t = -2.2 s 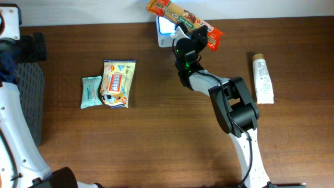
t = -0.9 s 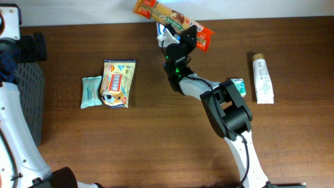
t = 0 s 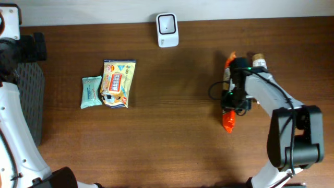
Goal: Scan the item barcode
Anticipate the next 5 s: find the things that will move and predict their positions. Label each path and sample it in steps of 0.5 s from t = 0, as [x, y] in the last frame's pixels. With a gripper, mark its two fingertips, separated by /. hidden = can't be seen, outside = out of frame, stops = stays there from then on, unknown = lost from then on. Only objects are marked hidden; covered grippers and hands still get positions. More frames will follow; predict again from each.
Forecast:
orange spaghetti packet: [230, 92] [242, 92] stops
yellow snack bag: [117, 84] [117, 84] [117, 84] [132, 98] [137, 103] [168, 93] [187, 87] [190, 85] [187, 85] [171, 92] [170, 94]
robot's right gripper: [228, 110]/[230, 111] [213, 57]/[224, 59] [119, 96]/[127, 95] [156, 111]/[156, 111] [137, 102]/[148, 92] [162, 89]/[162, 88] [168, 90]/[172, 86] [190, 92]/[191, 91] [185, 91]/[185, 91] [178, 92]/[178, 92] [166, 107]/[166, 107]

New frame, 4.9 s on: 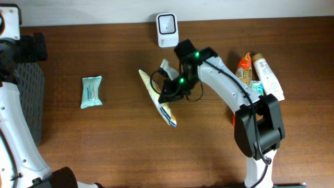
yellow snack bag: [158, 98] [181, 91] [152, 106] [140, 120] [149, 121] [155, 121] [154, 119] [157, 119] [146, 114] [136, 109] [133, 124]
robot's right gripper: [160, 102]/[160, 102] [193, 97]/[194, 97] [141, 98]/[141, 98] [114, 113]/[127, 102] [156, 109]/[168, 100] [128, 107]/[128, 107] [154, 103]/[160, 101] [152, 115]/[152, 115] [106, 110]/[106, 110] [134, 104]/[135, 104] [137, 119]/[139, 120]

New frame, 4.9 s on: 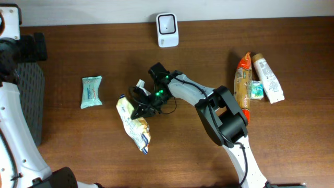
yellow snack bag: [134, 124] [133, 126] [133, 128] [144, 119] [153, 110] [151, 110] [154, 100] [168, 87] [169, 104] [169, 105] [179, 103]
robot's right gripper: [133, 119]/[133, 119] [138, 104]/[140, 103] [131, 106]/[140, 101] [117, 143]/[126, 137] [153, 109]/[163, 107] [167, 94]/[180, 91] [159, 98]/[159, 98] [174, 75]/[174, 75] [188, 93]/[201, 94] [174, 101]/[175, 100] [195, 104]/[196, 103]

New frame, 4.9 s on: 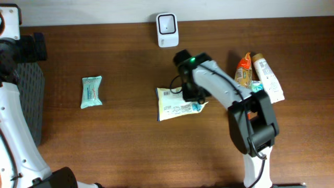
yellow snack bag: [180, 103] [174, 105] [173, 104] [171, 101] [168, 99] [170, 98] [178, 106] [172, 107] [162, 103] [168, 82] [183, 52]
robot's right gripper: [198, 100]/[198, 100] [181, 89]/[195, 83] [180, 101]/[183, 98] [184, 90]/[204, 90] [170, 101]/[172, 101] [184, 90]/[184, 90] [191, 102]/[209, 103] [183, 108]/[191, 110] [173, 108]/[173, 108] [186, 89]/[186, 89] [204, 53]/[204, 53]

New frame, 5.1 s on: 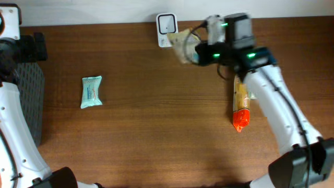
yellow snack bag: [187, 45] [183, 9] hidden hidden hidden [254, 79] [259, 86] [260, 89] stops
teal wipes pouch: [91, 92] [91, 92] [91, 92] [91, 92] [91, 92] [91, 92] [91, 92] [91, 92] [91, 92] [92, 92] [116, 94]
robot's left gripper: [3, 42]/[41, 41] [3, 42]/[41, 41] [3, 42]/[41, 41] [3, 42]/[41, 41] [3, 42]/[41, 41] [3, 42]/[41, 41] [3, 42]/[41, 41] [3, 42]/[41, 41] [14, 40]/[50, 40] [76, 77]/[91, 75] [122, 86]/[133, 85]
robot's right gripper: [197, 47]/[197, 47] [186, 9]/[186, 9] [178, 4]/[178, 4] outside [186, 2]/[186, 2] [270, 76]/[270, 76] [255, 63]/[277, 74] [247, 61]/[269, 72] stops

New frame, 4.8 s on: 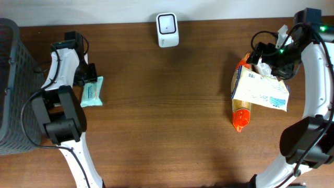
teal wipes pouch: [92, 92] [152, 97] [152, 97] [157, 90] [186, 96] [186, 96] [180, 100] [197, 69] [181, 23] [172, 7] [216, 33]
robot's left gripper: [81, 85]/[93, 83] [159, 73]/[170, 73] [77, 40]/[103, 38] [72, 40]/[98, 40] stops
robot's right gripper: [247, 62]/[269, 72] [246, 60]/[268, 70] [157, 83]/[173, 80] [149, 103]/[151, 103] [173, 83]/[173, 83] [196, 89]/[209, 91] [186, 97]/[187, 97] [216, 65]/[216, 65] [178, 9]/[178, 9] [173, 6]/[173, 5] [168, 6]/[168, 6]

